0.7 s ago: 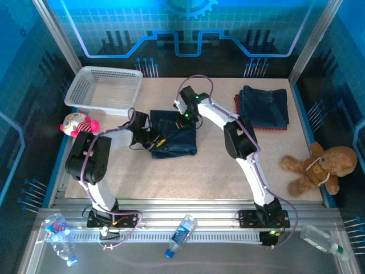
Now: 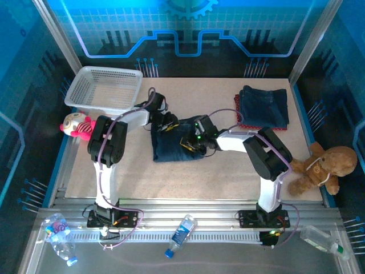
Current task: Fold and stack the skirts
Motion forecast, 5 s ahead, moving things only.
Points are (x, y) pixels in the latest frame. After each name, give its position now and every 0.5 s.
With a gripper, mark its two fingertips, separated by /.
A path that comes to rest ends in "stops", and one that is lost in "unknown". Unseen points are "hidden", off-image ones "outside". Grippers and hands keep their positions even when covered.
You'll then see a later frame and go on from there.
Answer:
folded denim skirt: (177, 139) (177, 139) (176, 139) (176, 138) (174, 136) (173, 135) (172, 134) (173, 133) (173, 134) (172, 134) (177, 131)
robot's left gripper: (172, 128)/(177, 125) (150, 123)/(163, 115) (147, 132)/(159, 119) (148, 132)/(160, 119) (161, 135)/(170, 121) (159, 132)/(169, 118) (156, 124)/(167, 111) (157, 120)/(169, 107) (159, 129)/(171, 116) (159, 129)/(171, 116) (152, 123)/(164, 110)
robot's right gripper: (182, 143)/(186, 146) (184, 125)/(198, 134) (185, 127)/(195, 124) (185, 126)/(186, 126) (181, 124)/(182, 124) (189, 124)/(190, 124) (181, 147)/(181, 147) (187, 126)/(202, 132) (183, 130)/(197, 136) (178, 134)/(186, 138) (188, 133)/(189, 134)

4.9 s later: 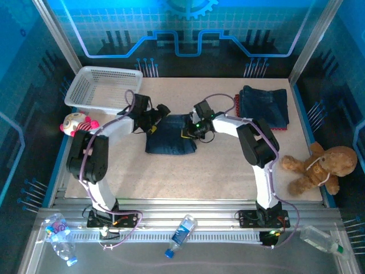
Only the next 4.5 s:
folded denim skirt: (171, 134) (201, 119) (231, 104) (256, 93) (259, 100) (263, 106) stops
robot's left gripper: (156, 127)/(167, 114) (137, 122)/(149, 108) (138, 125)/(150, 111) (138, 123)/(151, 109) (135, 127)/(148, 113) (127, 130)/(140, 116) (106, 141)/(119, 126) (91, 159)/(108, 145) (104, 142)/(122, 135) (117, 135)/(135, 133)
robot's right gripper: (183, 136)/(185, 136) (230, 104)/(232, 104) (238, 92)/(240, 91) (258, 92)/(259, 91) (271, 109)/(273, 109) (273, 98)/(292, 104) (263, 103)/(281, 109) (256, 114)/(277, 118) (237, 138)/(255, 137) (232, 134)/(251, 129)

